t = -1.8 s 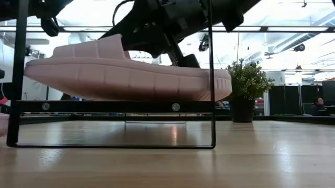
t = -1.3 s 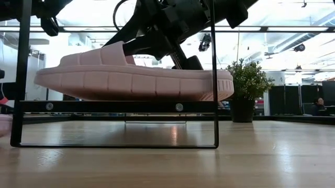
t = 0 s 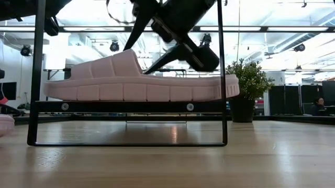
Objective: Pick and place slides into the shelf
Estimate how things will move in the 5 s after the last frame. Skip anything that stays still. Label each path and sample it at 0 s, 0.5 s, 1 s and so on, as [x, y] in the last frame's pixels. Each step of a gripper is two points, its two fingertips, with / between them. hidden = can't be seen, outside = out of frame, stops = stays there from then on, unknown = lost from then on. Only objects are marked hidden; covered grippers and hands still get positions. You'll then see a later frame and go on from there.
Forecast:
robot's left gripper: outside outside outside [74, 2]/[74, 2] [79, 7]/[79, 7] [78, 7]/[78, 7] [68, 5]/[68, 5] [62, 7]/[62, 7] [58, 6]/[58, 6] [56, 3]/[56, 3] [56, 2]/[56, 2]
robot's right gripper: [124, 58]/[141, 74] [155, 29]/[169, 41] outside outside outside outside outside outside [176, 2]/[191, 19] [135, 20]/[158, 46] [130, 33]/[150, 56]

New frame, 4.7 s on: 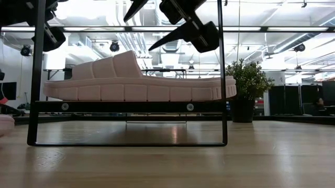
pink slide sandal: [138, 81] [138, 81] [138, 81] [138, 81] [138, 81] [138, 81] [141, 70] [145, 50] [157, 15] [188, 1] hidden
robot's left gripper: [56, 3]/[56, 3] [56, 2]/[56, 2] [56, 2]/[56, 2] [56, 2]/[56, 2] [56, 1]/[56, 1] [55, 1]/[55, 1] [55, 1]/[55, 1] [55, 0]/[55, 0] outside outside outside
robot's right gripper: [128, 23]/[149, 49] [133, 38]/[153, 62] [129, 43]/[148, 66] [107, 44]/[125, 71] [110, 51]/[125, 72] [119, 63]/[120, 64] [121, 56]/[121, 56] [128, 32]/[128, 32] outside outside outside

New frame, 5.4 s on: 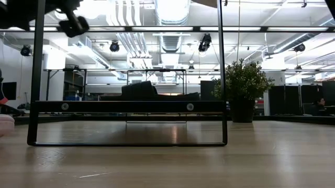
pink slide sandal: [204, 1] [199, 1] [190, 2] [174, 5] [170, 6] hidden hidden hidden [161, 0] [160, 1] hidden
robot's left gripper: outside [128, 5]/outside outside outside [137, 9]/outside [137, 4]/outside outside outside outside [146, 3]/[146, 1] outside

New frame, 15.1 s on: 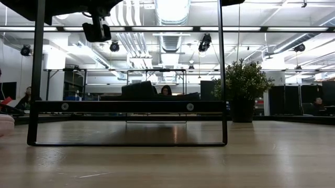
pink slide sandal: hidden hidden [145, 3] [158, 21] [145, 46] [143, 69] [143, 83] [146, 86] [151, 88] stops
robot's left gripper: outside outside outside [112, 23]/[113, 18] [98, 39]/[100, 35] [93, 49]/[96, 45] [91, 75]/[93, 70] [95, 83]/[96, 79] [103, 87]/[104, 83] [101, 94]/[103, 90] [100, 93]/[101, 88]

